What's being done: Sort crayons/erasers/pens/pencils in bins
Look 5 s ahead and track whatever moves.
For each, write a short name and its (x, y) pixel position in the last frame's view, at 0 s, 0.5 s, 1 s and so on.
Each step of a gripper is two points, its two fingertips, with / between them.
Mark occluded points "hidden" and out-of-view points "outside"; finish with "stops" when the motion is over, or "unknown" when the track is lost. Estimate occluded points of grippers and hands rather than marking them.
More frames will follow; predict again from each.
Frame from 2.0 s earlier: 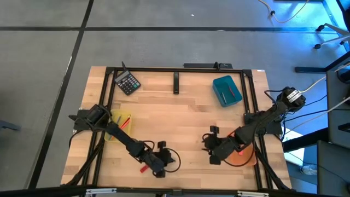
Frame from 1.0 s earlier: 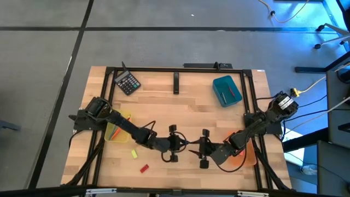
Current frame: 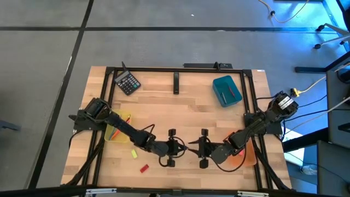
blue eraser: (185, 148) (186, 148) (188, 148) (191, 150) (213, 155) (235, 160) (244, 159) hidden (236, 150) hidden (236, 150)
robot's left gripper: (186, 148)/(186, 149) (187, 147)/(187, 148) (189, 149)/(189, 150) (188, 146)/(188, 150) (181, 140)/(182, 146) (176, 144)/(177, 150) (176, 144)/(177, 150) (168, 142)/(169, 148) (159, 138)/(160, 144) (159, 129)/(162, 135) (155, 125)/(157, 131)
robot's right gripper: (188, 148)/(188, 143) (188, 151)/(189, 145) (187, 150)/(187, 146) (189, 147)/(189, 147) (211, 144)/(211, 143) (241, 160)/(241, 159) (246, 150)/(246, 149) (245, 152)/(245, 149) (227, 149)/(227, 143) (193, 161)/(192, 155) (168, 170)/(166, 164)

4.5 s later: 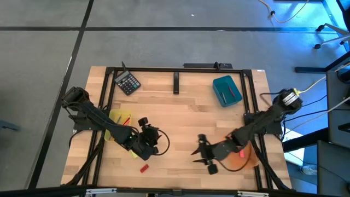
red eraser: (144, 169) (144, 169) (144, 169) (144, 168) (144, 167) hidden hidden hidden hidden (196, 154) hidden
robot's left gripper: (159, 129)/(162, 135) (155, 125)/(157, 131) (152, 123)/(154, 128) (148, 118)/(151, 123) (148, 119)/(151, 124) (146, 120)/(149, 125) (145, 122)/(148, 127) (149, 123)/(152, 128) (159, 130)/(161, 136) (158, 138)/(160, 144) (158, 137)/(160, 143)
robot's right gripper: (193, 161)/(192, 155) (168, 170)/(166, 164) (148, 180)/(144, 171) (145, 171)/(142, 163) (146, 166)/(145, 164) (152, 164)/(152, 162) (173, 160)/(172, 158) (196, 151)/(196, 149) (208, 151)/(208, 149) (198, 159)/(194, 152) (199, 155)/(197, 152)

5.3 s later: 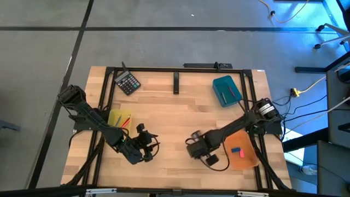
robot's left gripper: (158, 137)/(160, 143) (160, 134)/(162, 140) (161, 133)/(163, 139) (161, 132)/(164, 138) (161, 132)/(164, 138) (163, 131)/(165, 137) (168, 134)/(170, 140) (169, 135)/(171, 141) (162, 145)/(163, 151) (140, 159)/(139, 165) (134, 154)/(131, 160)
robot's right gripper: (201, 151)/(201, 150) (207, 151)/(207, 150) (205, 155)/(201, 152) (203, 155)/(201, 153) (212, 151)/(210, 149) (229, 144)/(228, 141) (238, 141)/(237, 138) (235, 144)/(234, 136) (195, 149)/(194, 140) (181, 149)/(181, 141) (172, 155)/(171, 148)

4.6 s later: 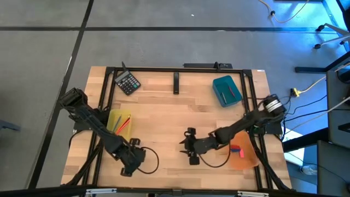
yellow eraser: hidden hidden hidden hidden hidden (168, 134) (172, 127) hidden (190, 133) hidden hidden
robot's left gripper: (139, 158)/(137, 165) (134, 153)/(131, 158) (135, 151)/(132, 157) (136, 153)/(135, 154) (152, 148)/(151, 150) (172, 131)/(173, 132) (173, 128)/(174, 129) (174, 129)/(175, 131) (169, 122)/(172, 127) (162, 112)/(165, 117) (162, 102)/(165, 107)
robot's right gripper: (180, 151)/(180, 144) (172, 155)/(171, 148) (173, 157)/(172, 150) (172, 158)/(172, 150) (170, 158)/(170, 151) (169, 146)/(171, 140) (168, 136)/(171, 130) (169, 130)/(170, 130) (183, 134)/(183, 133) (230, 140)/(231, 139) (241, 145)/(242, 142)

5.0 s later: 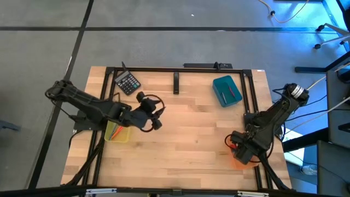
robot's left gripper: (162, 102)/(165, 107) (162, 106)/(164, 112) (156, 105)/(156, 112) (144, 99)/(145, 105) (140, 100)/(140, 106) (138, 103)/(138, 109) (137, 105)/(137, 109) (137, 111)/(137, 111) (137, 115)/(137, 115) stops
robot's right gripper: (241, 145)/(242, 142) (218, 138)/(219, 128) (212, 128)/(210, 121) (225, 114)/(225, 107) (220, 114)/(220, 107) (220, 112)/(220, 108) (220, 112)/(220, 109) (219, 113)/(219, 110) (219, 113)/(219, 113) (220, 109)/(220, 109) (219, 101)/(219, 100)

